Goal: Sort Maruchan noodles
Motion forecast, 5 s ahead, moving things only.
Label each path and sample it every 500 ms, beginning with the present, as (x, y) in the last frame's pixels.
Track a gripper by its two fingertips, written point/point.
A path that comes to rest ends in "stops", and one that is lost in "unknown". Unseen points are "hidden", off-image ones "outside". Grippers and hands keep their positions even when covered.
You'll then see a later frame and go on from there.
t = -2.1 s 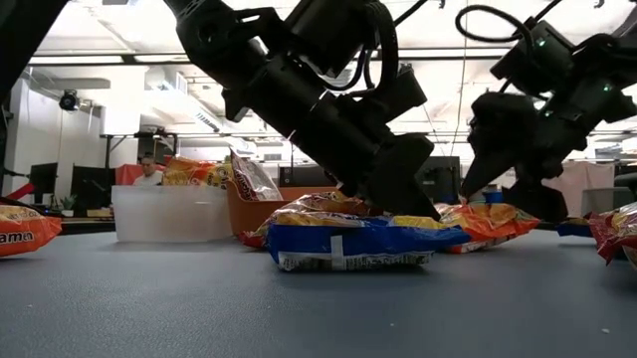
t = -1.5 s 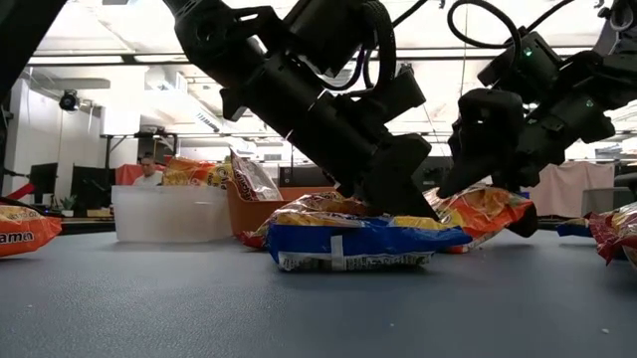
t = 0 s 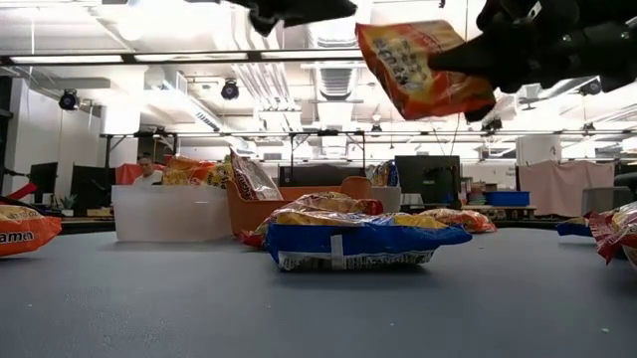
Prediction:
orange Maruchan ramen packet: (425, 70) (402, 71) (368, 56) (348, 62) (349, 70) (348, 69) (333, 67) (252, 73) (189, 96) (190, 123) (191, 150)
robot's left gripper: (352, 14)/(352, 14) (321, 14)/(326, 3) (321, 30)/(333, 6) (331, 34)/(341, 18) (333, 33)/(335, 29) (333, 28)/(334, 27) (320, 25)/(321, 24) (256, 36)/(256, 36) (202, 64)/(202, 64) (205, 98)/(204, 98) (206, 124)/(206, 124)
robot's right gripper: (426, 68)/(422, 78) (404, 78)/(400, 86) (369, 56)/(367, 61) (350, 64)/(348, 70) (351, 65)/(348, 73) (351, 63)/(348, 75) (352, 54)/(349, 70) (375, 13)/(370, 32) (378, 15)/(373, 33) stops

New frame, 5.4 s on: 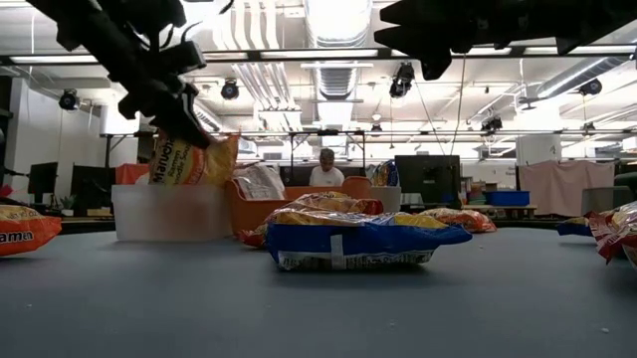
orange Maruchan ramen packet: (192, 172) (186, 179) (179, 186) stops
robot's left gripper: (206, 147)/(205, 148) (203, 159)/(202, 160) (198, 152)/(197, 158) (206, 133)/(206, 133) (197, 147)/(197, 147) (202, 122)/(201, 120) (239, 121)/(238, 119) (251, 178)/(249, 177) (261, 202)/(261, 202) (265, 225)/(265, 226) (269, 234)/(269, 235)
robot's right gripper: (378, 19)/(373, 37) (378, 19)/(373, 37) (378, 19)/(373, 37) (378, 21)/(373, 39) (380, 31)/(375, 48) (382, 42)/(378, 63) (398, 83)/(399, 97) (419, 129)/(426, 144) (378, 182)/(394, 199) (352, 198)/(372, 217) (335, 209)/(354, 230)

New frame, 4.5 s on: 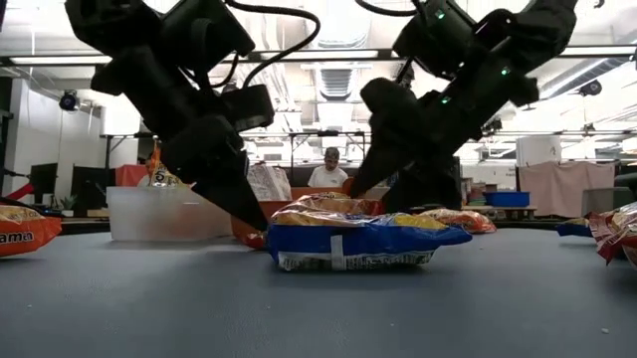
red roast beef ramen packet: (314, 221) (314, 219) (314, 216) (314, 212) (333, 191) (353, 174) (359, 166) (362, 165) (366, 164) (370, 164) (378, 169)
blue ramen packet: (362, 242) (362, 242) (363, 243) (364, 243) (375, 246) stops
robot's left gripper: (265, 225)/(265, 226) (269, 234)/(269, 235) (269, 234)/(269, 235) (255, 216)/(255, 216) (272, 104)/(271, 101) (271, 107)/(270, 95) (291, 153)/(297, 135) (303, 173)/(312, 166) (301, 174)/(311, 168) (303, 170)/(313, 160) (323, 177)/(332, 169)
robot's right gripper: (352, 198)/(372, 217) (335, 209)/(354, 230) (328, 205)/(337, 218) (333, 202)/(333, 202) (340, 154)/(340, 155) (363, 145)/(363, 145) (370, 133)/(370, 133) (370, 131)/(370, 131) (369, 128)/(369, 128) (374, 126)/(374, 126) (376, 139)/(376, 139)

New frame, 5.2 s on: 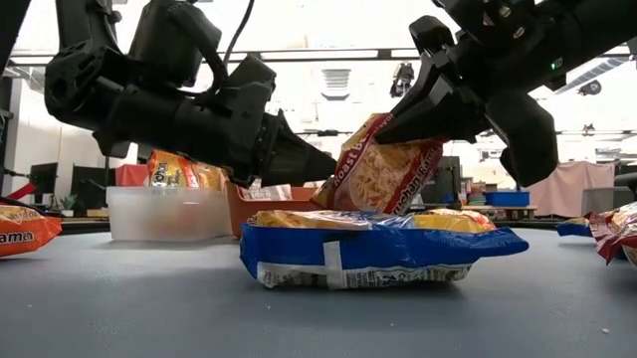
red roast beef ramen packet: (382, 171) (389, 183) (397, 195) (408, 204) (412, 214) (414, 215) (414, 216) (414, 218) (413, 218) (412, 214) (414, 202)
robot's left gripper: (330, 174)/(337, 169) (333, 150)/(333, 150) (323, 125)/(323, 125) (315, 136)/(315, 136) (311, 140)/(312, 138) (308, 145)/(317, 122) (328, 126)/(329, 129) (328, 161)/(327, 171) (348, 199)/(345, 216) (351, 215)/(351, 234) (354, 210)/(354, 211)
robot's right gripper: (376, 138)/(376, 138) (378, 140)/(377, 136) (400, 145)/(402, 142) (403, 142)/(403, 142) (406, 217)/(406, 217) (412, 226)/(412, 226) (410, 224)/(410, 224) (406, 220)/(406, 220) (405, 220)/(405, 220) (405, 219)/(405, 219) (399, 187)/(399, 187)

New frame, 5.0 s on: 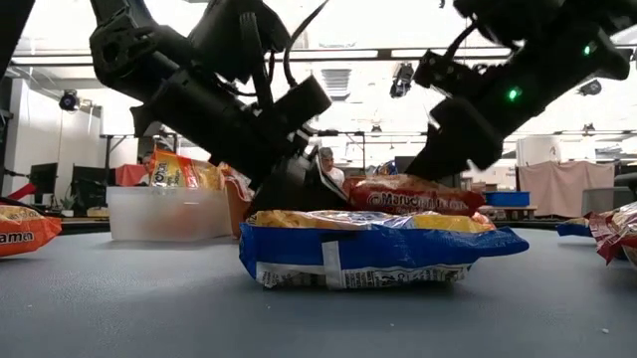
red roast beef ramen packet: (414, 202) (423, 194) (430, 188) (423, 190) (418, 189) (407, 160) (381, 96) (343, 99) (312, 134) (294, 159) (301, 174)
robot's left gripper: (354, 210)/(354, 211) (373, 180)/(373, 180) (387, 160)/(387, 160) (389, 157)/(389, 157) (383, 138)/(386, 137) (352, 112)/(358, 110) (314, 65)/(318, 62) (274, 39)/(279, 42) (246, 50)/(251, 53) (232, 48)/(236, 50) (233, 46)/(237, 48)
robot's right gripper: (399, 187)/(399, 187) (406, 128)/(406, 134) (431, 141)/(422, 153) (414, 187)/(414, 184) (412, 173)/(413, 173) (406, 162)/(409, 163) (387, 62)/(389, 68) (343, 83)/(348, 88) (313, 113)/(319, 117) (292, 137)/(298, 140) (308, 156)/(315, 158)

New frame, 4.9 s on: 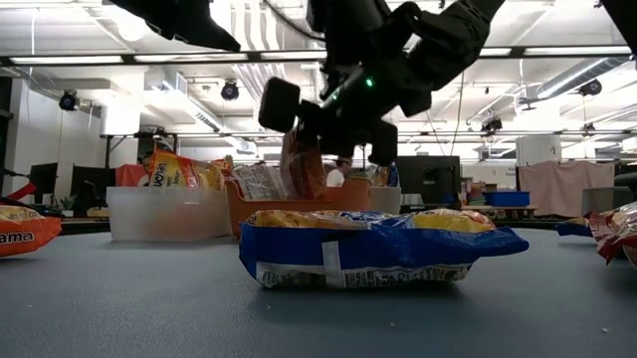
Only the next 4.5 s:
red roast beef ramen packet: (302, 170) (301, 191) (295, 193) (290, 196) (288, 197) (288, 197) (286, 197) (281, 198) stops
red and white ramen packet: (263, 196) (258, 196) (254, 196) (250, 196) (249, 196) (249, 196) (249, 196) (249, 196) (249, 198) (252, 200)
robot's left gripper: (233, 46)/(237, 48) (233, 46)/(238, 48) (233, 46)/(238, 48) (234, 49)/(238, 51) (240, 144)/(238, 147) (248, 187)/(248, 187) (250, 198)/(250, 198) (255, 195)/(255, 195) (258, 185)/(258, 185) (265, 190)/(265, 190)
robot's right gripper: (303, 147)/(310, 149) (297, 170)/(307, 175) (274, 163)/(299, 174) (283, 140)/(308, 150) (320, 134)/(322, 135) (326, 181)/(326, 181) (324, 196)/(324, 196) (311, 201)/(311, 201) stops

